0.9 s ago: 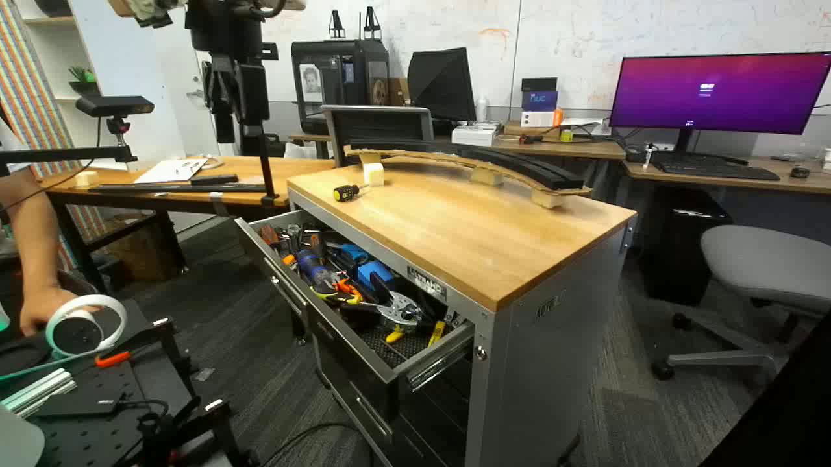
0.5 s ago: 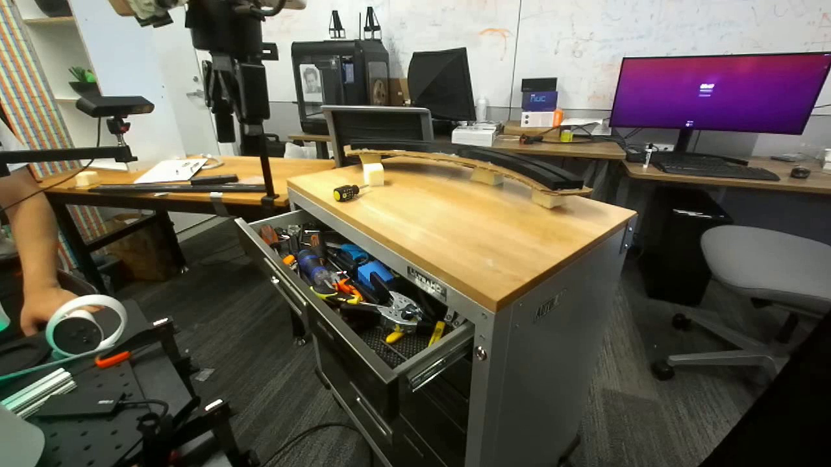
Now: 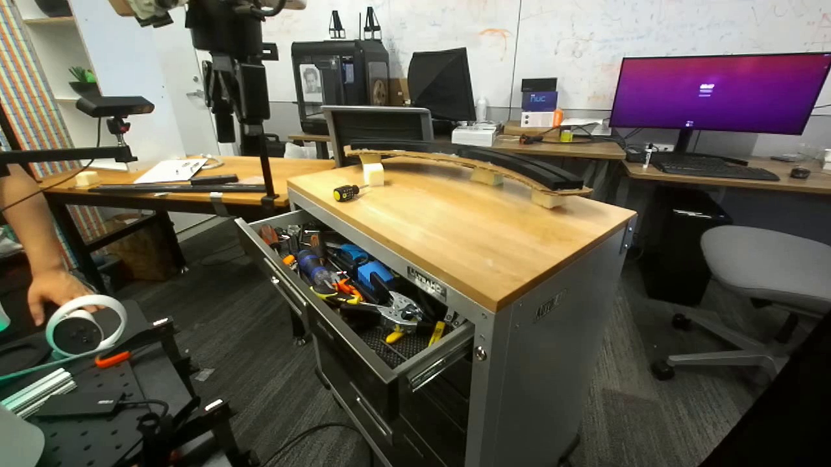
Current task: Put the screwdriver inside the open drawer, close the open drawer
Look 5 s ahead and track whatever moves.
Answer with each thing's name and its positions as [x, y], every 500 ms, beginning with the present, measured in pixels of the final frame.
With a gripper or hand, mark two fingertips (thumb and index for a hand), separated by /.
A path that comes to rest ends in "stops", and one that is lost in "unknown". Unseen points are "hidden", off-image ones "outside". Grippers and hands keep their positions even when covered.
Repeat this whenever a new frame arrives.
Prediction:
black and yellow screwdriver: [349, 192] [349, 192] [349, 192] [349, 192] [347, 192] [330, 193] [313, 196] [293, 202] [267, 211] [276, 209] [292, 215]
human hand: [38, 324]/[81, 310] [26, 328]/[63, 312] [31, 328]/[67, 313] [39, 327]/[72, 313] [44, 327]/[75, 313] stops
gripper: [253, 155]/[229, 145] [253, 155]/[229, 145] [269, 169]/[244, 157] [309, 181]/[284, 172] [358, 191]/[333, 186] [354, 199]/[343, 195] [314, 204]/[304, 199] [312, 209]/[291, 202] [275, 232]/[250, 223] [282, 216]/[260, 206] [296, 222]/[273, 215]

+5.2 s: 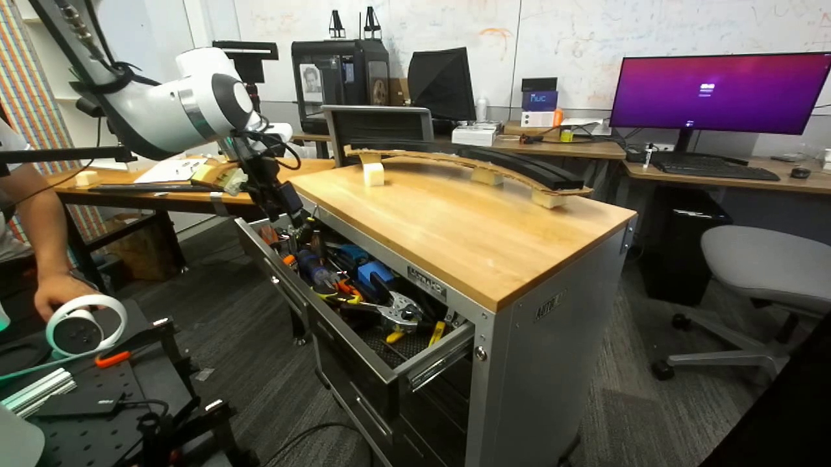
black and yellow screwdriver: [299, 219] [305, 220] [315, 220] [313, 235] [310, 237] [310, 239] [310, 239] [310, 239] hidden hidden hidden
black tool drawer: [348, 293] [348, 293] [348, 293] [348, 293] [348, 293] [348, 293] [348, 293] [348, 293] [357, 290] [373, 284] [378, 281]
gripper: [299, 226]/[276, 221] [306, 224]/[285, 217] [320, 225]/[302, 219] [313, 239]/[306, 236] [307, 237]/[299, 236] [311, 220]/[290, 224] [304, 225]/[280, 229] [271, 254]/[253, 249] [265, 274]/[257, 266] [293, 263]/[292, 263] [330, 268]/[330, 268]

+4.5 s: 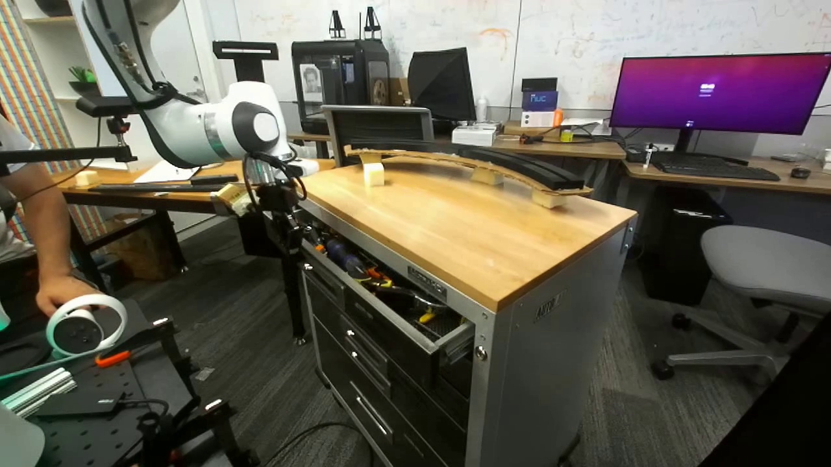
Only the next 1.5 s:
gripper: [295, 263]/[295, 263] [331, 268]/[331, 268] [341, 268]/[339, 267] [317, 241]/[307, 235]

